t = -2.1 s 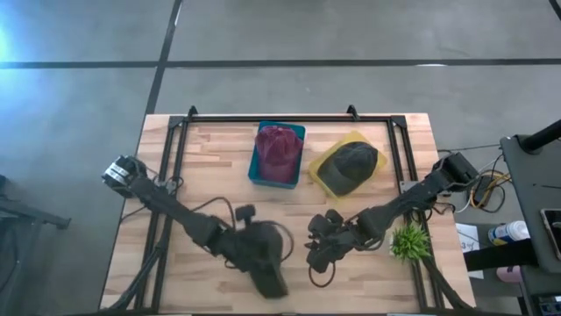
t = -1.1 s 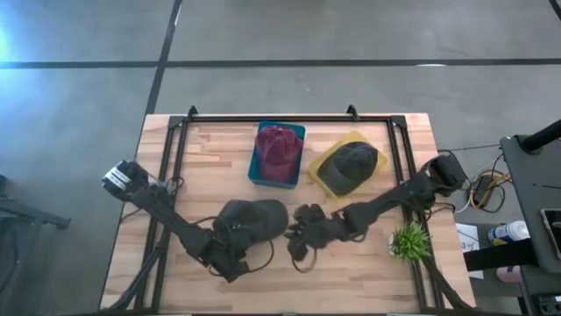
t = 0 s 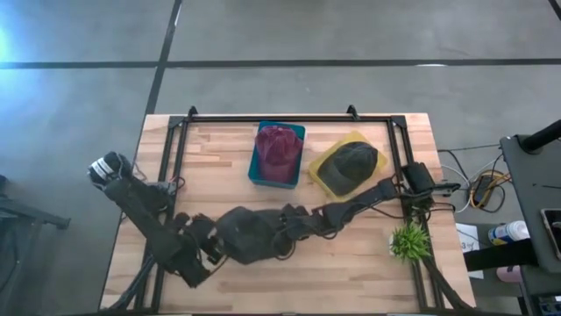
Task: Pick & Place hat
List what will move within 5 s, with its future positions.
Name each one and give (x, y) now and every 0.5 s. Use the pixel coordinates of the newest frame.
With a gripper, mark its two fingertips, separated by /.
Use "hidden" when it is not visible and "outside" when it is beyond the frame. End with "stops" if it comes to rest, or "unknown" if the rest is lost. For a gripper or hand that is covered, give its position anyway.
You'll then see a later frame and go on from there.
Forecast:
black baseball cap: (251, 235) (257, 238) (268, 243) (268, 244) (273, 246) (273, 248) (272, 240) (305, 255) (309, 266) (307, 270) (302, 268)
robot's left gripper: (209, 229)/(217, 236) (228, 231)/(235, 235) (259, 229)/(261, 233) (255, 240)/(256, 246) (257, 236)/(259, 243) (277, 240)/(275, 246) (287, 240)/(286, 249) (321, 256)/(320, 265) (328, 259)/(327, 270) (287, 254)/(286, 264) (291, 256)/(291, 266)
robot's right gripper: (274, 237)/(277, 232) (275, 240)/(279, 234) (272, 244)/(275, 238) (271, 243)/(273, 236) (270, 245)/(272, 237) (267, 245)/(268, 237) (310, 241)/(312, 232) (341, 259)/(343, 251) (354, 272)/(358, 264) (328, 285)/(331, 278) (312, 284)/(315, 278)

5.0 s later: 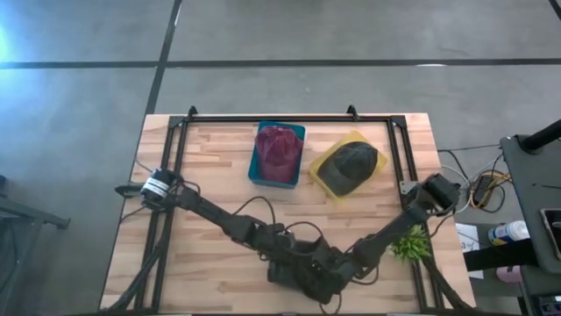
black baseball cap: (302, 268) (304, 261) (308, 256) (309, 256) (310, 258) (310, 259) (309, 260) (319, 243) (337, 203) (341, 172) (344, 163)
robot's left gripper: (291, 256)/(291, 266) (294, 249)/(296, 258) (297, 239)/(298, 249) (292, 246)/(290, 256) (290, 249)/(288, 258) (296, 250)/(294, 260) (292, 244)/(290, 255) (271, 213)/(273, 224) (260, 202)/(263, 213) (267, 171)/(272, 181) (270, 159)/(275, 168)
robot's right gripper: (312, 284)/(315, 278) (308, 279)/(308, 270) (321, 282)/(319, 274) (339, 283)/(336, 275) (334, 266)/(331, 259) (325, 272)/(322, 267) (320, 273)/(320, 273) (332, 254)/(332, 254) (343, 180)/(343, 180) (349, 149)/(349, 149) (361, 137)/(361, 137)

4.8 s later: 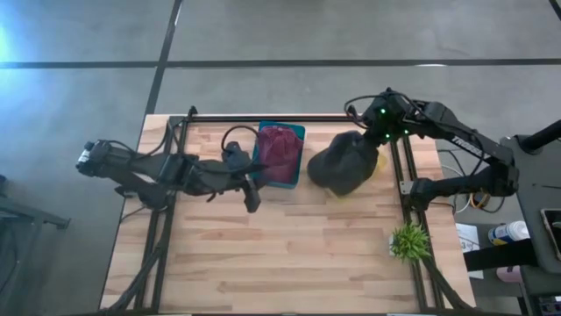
robot's left gripper: (270, 165)/(275, 175) (270, 155)/(275, 164) (270, 156)/(276, 165) (272, 155)/(278, 163) (274, 153)/(280, 161) (274, 152)/(280, 161) (274, 150)/(280, 158) (274, 150)/(280, 158) (274, 150)/(280, 159) (277, 147)/(283, 155) (301, 149)/(304, 158)
robot's right gripper: (357, 141)/(357, 141) (366, 137)/(366, 137) (368, 141)/(368, 141) (365, 152)/(365, 152) (367, 156)/(367, 156) (364, 154)/(364, 154) (360, 151)/(360, 151) (359, 153)/(359, 153) (353, 158)/(353, 158) (347, 151)/(347, 151) (343, 155)/(343, 155)

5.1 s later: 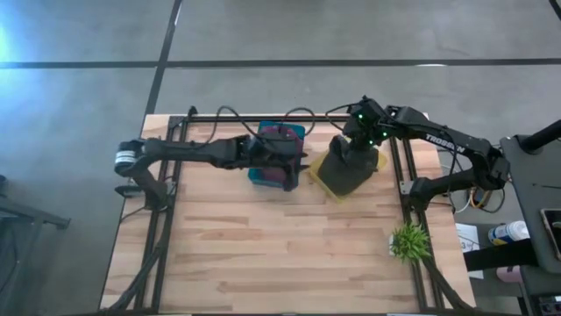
black baseball cap: (348, 166) (348, 164) (348, 164) (350, 164) (350, 164) (349, 165) (348, 165) (346, 166) (339, 172) (327, 176) (320, 174)
yellow plastic tray: (348, 166) (348, 166) (348, 166) (349, 165) (348, 166) (346, 167) (344, 167) (343, 169) (337, 176) (326, 181) (320, 180)
robot's left gripper: (305, 153)/(308, 163) (325, 172)/(326, 181) (331, 174)/(332, 184) (339, 175)/(340, 185) (336, 177)/(338, 185) (333, 176)/(334, 185) (315, 165)/(317, 175) (321, 171)/(321, 180) (319, 187)/(319, 196) (319, 183)/(319, 192) (296, 190)/(297, 199)
robot's right gripper: (344, 152)/(344, 152) (348, 143)/(351, 136) (357, 146)/(364, 136) (355, 154)/(360, 146) (367, 141)/(375, 135) (355, 150)/(362, 143) (375, 146)/(384, 141) (380, 182)/(389, 177) (370, 180)/(379, 177) (353, 184)/(359, 183) (348, 162)/(353, 161)

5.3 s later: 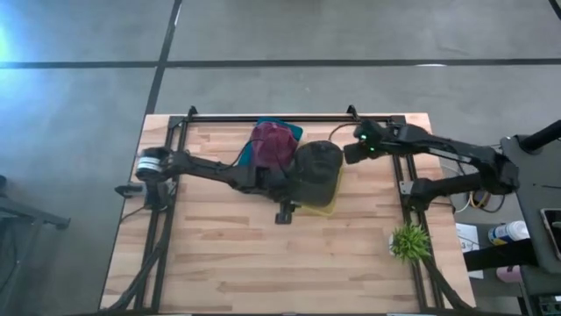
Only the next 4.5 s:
black baseball cap: (316, 173) (316, 173) (320, 161) (324, 154) (325, 154) (326, 153) (332, 151) stops
yellow plastic tray: (316, 180) (315, 179) (319, 166) (322, 158) (323, 158) (325, 157) (332, 153) stops
teal plastic tray: (270, 152) (270, 152) (270, 152) (270, 152) (270, 152) (272, 152) (282, 151) stops
robot's left gripper: (301, 195)/(300, 204) (304, 225)/(302, 235) (312, 197)/(313, 206) (287, 195)/(287, 205) (225, 166)/(229, 174) (236, 153)/(239, 161) (257, 169)/(259, 177) (245, 169)/(248, 178) (237, 167)/(240, 174) (233, 188)/(230, 194)
robot's right gripper: (356, 153)/(360, 152) (365, 166)/(368, 165) (362, 194)/(365, 193) (356, 213)/(359, 211) (350, 219)/(353, 218) (346, 201)/(349, 199) (356, 185)/(359, 183) (350, 183)/(352, 180) (350, 190)/(351, 187) (349, 201)/(349, 198)

